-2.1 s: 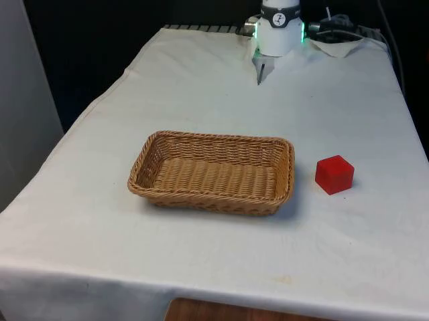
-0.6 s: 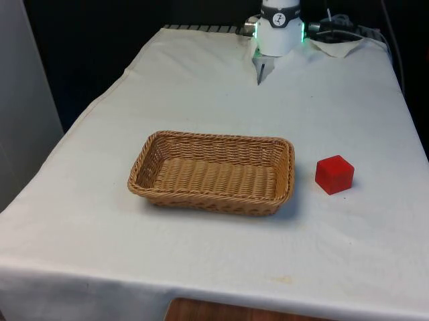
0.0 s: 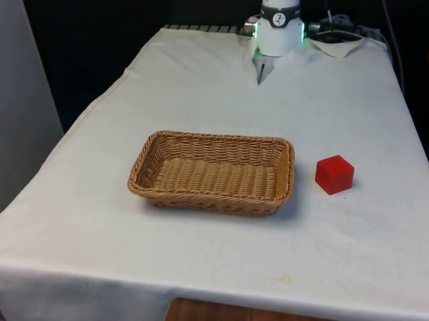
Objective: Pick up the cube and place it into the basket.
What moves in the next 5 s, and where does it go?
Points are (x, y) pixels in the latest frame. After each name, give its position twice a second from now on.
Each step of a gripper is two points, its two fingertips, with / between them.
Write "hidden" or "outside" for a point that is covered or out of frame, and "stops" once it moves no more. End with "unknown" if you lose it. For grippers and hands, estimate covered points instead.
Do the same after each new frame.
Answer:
black two-finger gripper: outside outside outside outside (369, 26)/(422, 22) (374, 45)/(424, 41) (374, 61)/(423, 56) (371, 92)/(418, 86) (362, 116)/(409, 108) (345, 136)/(391, 127) (328, 150)/(373, 141)

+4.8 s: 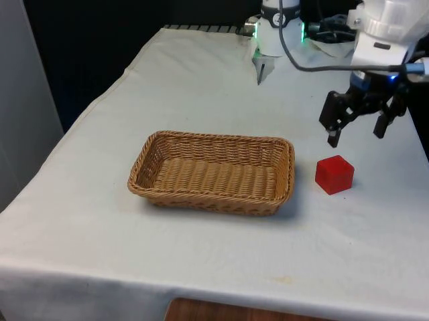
red cube: (334, 175) (334, 175) (334, 175) (334, 175) (334, 175) (334, 175) (334, 172) (341, 154) (347, 131) (354, 107) (357, 87)
black two-finger gripper: (332, 145)/(378, 136) (320, 159)/(365, 149) (312, 171)/(354, 161) (311, 181)/(353, 171) (311, 186)/(353, 176) (316, 187)/(350, 177) (320, 184)/(349, 174) (325, 166)/(355, 157) (331, 144)/(362, 136) (337, 120)/(369, 113) (339, 101)/(372, 93)

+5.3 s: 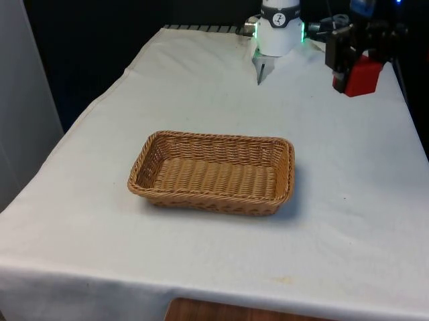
red cube: (358, 76) (343, 70) (321, 72) (303, 73) (297, 75) (292, 76) (284, 78) (271, 80) (258, 81) (248, 85) (243, 91)
black two-finger gripper: (340, 90)/(373, 82) (325, 85)/(359, 78) (305, 87)/(337, 80) (288, 89)/(319, 82) (281, 90)/(314, 85) (274, 92)/(308, 87) (266, 93)/(301, 89) (254, 94)/(288, 92) (241, 95)/(275, 95) (232, 98)/(265, 99) (227, 103)/(261, 105)

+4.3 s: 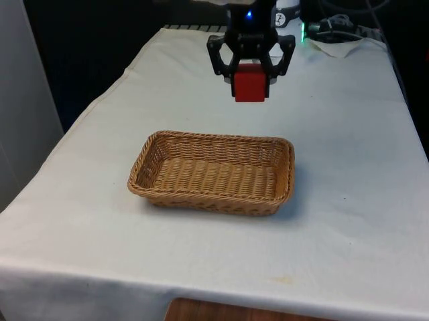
red cube: (250, 82) (245, 88) (241, 94) (233, 111) (229, 125) (224, 139) (219, 152) (217, 164) stops
black two-finger gripper: (233, 96)/(267, 96) (229, 101)/(262, 102) (225, 106)/(258, 108) (218, 122)/(250, 125) (213, 136)/(245, 139) (209, 149)/(240, 153) (204, 162)/(234, 166) (202, 172)/(232, 177) (197, 174)/(235, 180) (193, 165)/(238, 171) (191, 151)/(239, 157)

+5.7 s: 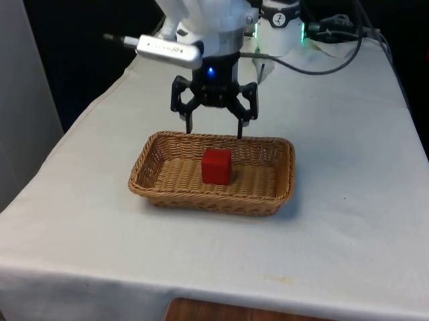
black two-finger gripper: (189, 132)/(239, 138) (188, 109)/(241, 112) (186, 94)/(242, 94) (189, 82)/(246, 81) (195, 75)/(252, 72) (201, 70)/(257, 67) (205, 65)/(261, 60) (208, 54)/(263, 48) (211, 44)/(265, 36) (215, 37)/(268, 29) (219, 31)/(271, 23)

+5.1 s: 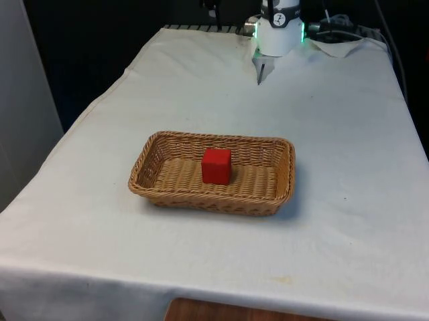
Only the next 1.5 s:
black two-finger gripper: (220, 29)/(271, 21) (223, 25)/(274, 17) (227, 20)/(277, 11) (231, 15)/(280, 6)

